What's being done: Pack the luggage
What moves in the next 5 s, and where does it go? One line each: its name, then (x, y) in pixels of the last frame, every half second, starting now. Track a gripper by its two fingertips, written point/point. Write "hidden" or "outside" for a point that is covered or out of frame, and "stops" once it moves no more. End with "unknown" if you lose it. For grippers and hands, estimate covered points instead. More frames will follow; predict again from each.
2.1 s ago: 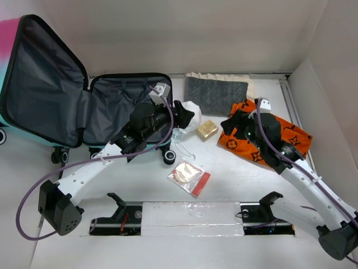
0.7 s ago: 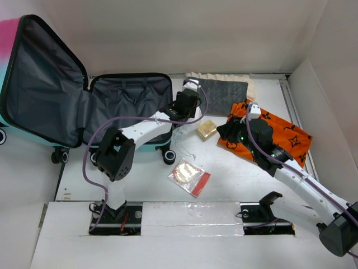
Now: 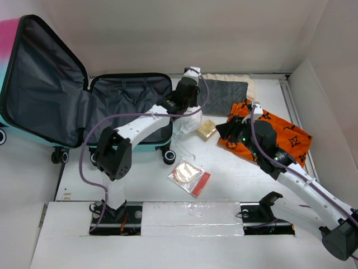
white drawstring pouch: (187, 118) (187, 118) (188, 118) (188, 118) (188, 118) (189, 117) (190, 117) (175, 107) (131, 112) stops
robot's left gripper: (192, 96)/(194, 97) (172, 73)/(185, 73) (182, 105)/(194, 107) (190, 107)/(192, 107) (180, 70)/(182, 71) (181, 114)/(197, 118) (190, 113)/(192, 113) (181, 89)/(183, 89) (121, 103)/(141, 93) (139, 103)/(158, 97) (154, 102)/(170, 100)
robot's right gripper: (217, 125)/(223, 125) (214, 126)/(222, 126) (210, 130)/(219, 130) (210, 131)/(219, 131) (210, 130)/(219, 130) (209, 130)/(220, 131) (209, 132)/(220, 132) (209, 132)/(220, 132) (196, 142)/(209, 141) (203, 168)/(216, 169) (198, 171)/(205, 173)

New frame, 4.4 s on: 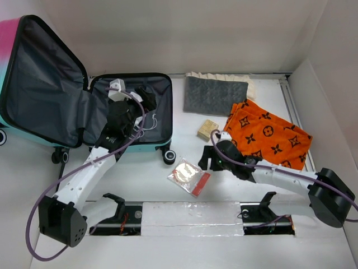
clear packet with red strip: (189, 177) (187, 178) (186, 176) (201, 138) (156, 132) (111, 127) stops
small gold box: (208, 129) (208, 129) (208, 129) (208, 129) (208, 129) (208, 129) (208, 129) (208, 129) (208, 129) hidden (128, 99)
robot's left gripper: (135, 101)/(154, 93) (152, 103)/(169, 100) (161, 103)/(171, 102) (158, 85)/(167, 84) (122, 78)/(131, 76) (150, 83)/(163, 81) (196, 105)/(216, 111) (198, 121)/(215, 130) (200, 124)/(217, 133) (196, 125)/(207, 131) (116, 114)/(135, 102)
robot's right gripper: (199, 163)/(212, 163) (199, 171)/(209, 173) (203, 175)/(203, 175) (198, 135)/(198, 135) (145, 93)/(145, 93) (171, 107)/(181, 109) (226, 119)/(236, 124) (233, 120)/(243, 125) (231, 121)/(241, 126) (230, 122)/(240, 126) (219, 127)/(229, 131)

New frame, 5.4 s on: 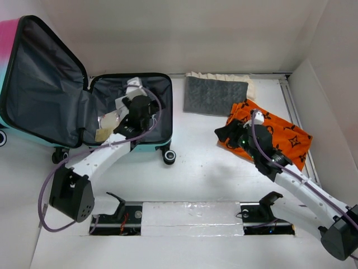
orange patterned towel: (264, 136) (264, 136) (263, 137) (253, 140) (238, 142) (235, 142) (235, 142) (235, 142) (235, 141) (223, 136) (168, 106)
robot's left gripper: (141, 103)/(160, 96) (211, 130)/(228, 135) (213, 138)/(227, 141) (208, 132)/(209, 133) (190, 113)/(199, 113) (200, 132)/(202, 132) (212, 150)/(224, 151) (210, 156)/(224, 153) (220, 151)/(223, 150) (216, 128)/(218, 129) (141, 76)/(143, 76)
robot's right gripper: (216, 130)/(226, 133) (246, 111)/(255, 116) (232, 119)/(243, 123) (225, 121)/(236, 124) (222, 122)/(233, 125) (234, 123)/(234, 123) (233, 124)/(240, 126) (231, 126)/(238, 128) stops

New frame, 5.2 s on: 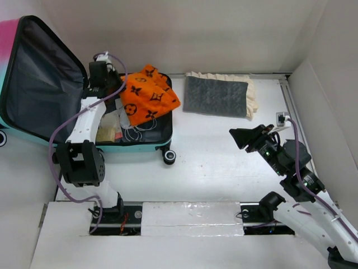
orange patterned towel: (148, 95) (137, 107) (134, 110) stops
grey cloth with cream ruffle: (220, 95) (220, 95) (220, 95) (220, 95) (220, 95) (220, 95) (217, 99) (212, 105) (212, 105) (214, 104) (205, 100)
robot's left gripper: (124, 86)/(126, 85) (104, 105)/(106, 104) (97, 105)/(112, 95) (191, 80)/(204, 77) (209, 115)/(219, 110) (213, 116)/(220, 109) (209, 117)/(211, 116) (193, 126)/(204, 124) (192, 122)/(204, 116) (200, 115)/(202, 114) (206, 99)/(208, 98)
robot's right gripper: (230, 129)/(236, 128) (230, 129)/(235, 128) (228, 130)/(235, 129) (237, 125)/(245, 126) (244, 117)/(252, 119) (241, 119)/(250, 120) (235, 122)/(243, 123) (230, 122)/(238, 123) stops

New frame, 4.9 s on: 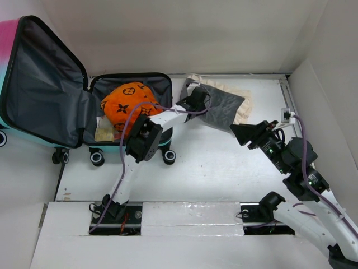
grey cloth with cream ruffle: (215, 103) (179, 92) (137, 96) (133, 98) stops
robot's left gripper: (202, 110)/(204, 110) (173, 71)/(175, 71) (112, 99)/(113, 98) (98, 112)/(108, 106) (81, 102)/(95, 90) (47, 134)/(59, 115) (24, 129)/(36, 110) (32, 95)/(45, 74) (47, 153)/(61, 134) (31, 138)/(42, 121) (36, 127)/(37, 125)
robot's right gripper: (231, 124)/(238, 123) (232, 125)/(239, 124) (234, 127)/(241, 126) (229, 128)/(236, 126) (222, 131)/(222, 131) (212, 143)/(215, 142) (208, 148)/(211, 145) (206, 151)/(210, 148) stops

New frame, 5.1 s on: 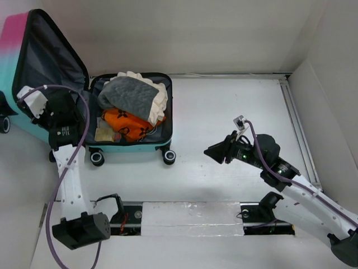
pink and teal suitcase: (84, 92) (111, 90) (129, 103) (130, 104) (130, 104) (134, 105) (165, 115) (185, 126) (184, 127) (187, 131) (185, 131)
robot's left gripper: (42, 124)/(43, 121) (100, 103)/(102, 103) (137, 103)/(153, 116) (110, 62)/(116, 60) (66, 73)/(69, 70) (91, 92)/(92, 91) (127, 102)/(129, 101) (134, 132)/(136, 131) (116, 113)/(128, 102) (130, 42)/(143, 33) (132, 83)/(142, 77)
robot's right gripper: (204, 151)/(208, 148) (200, 148)/(205, 147) (196, 126)/(202, 125) (198, 121)/(198, 121) (187, 113)/(187, 113) (191, 106)/(191, 106) (220, 98)/(220, 98) (215, 81)/(215, 81) (224, 69)/(233, 72) (229, 129)/(229, 129) (223, 153)/(223, 153)

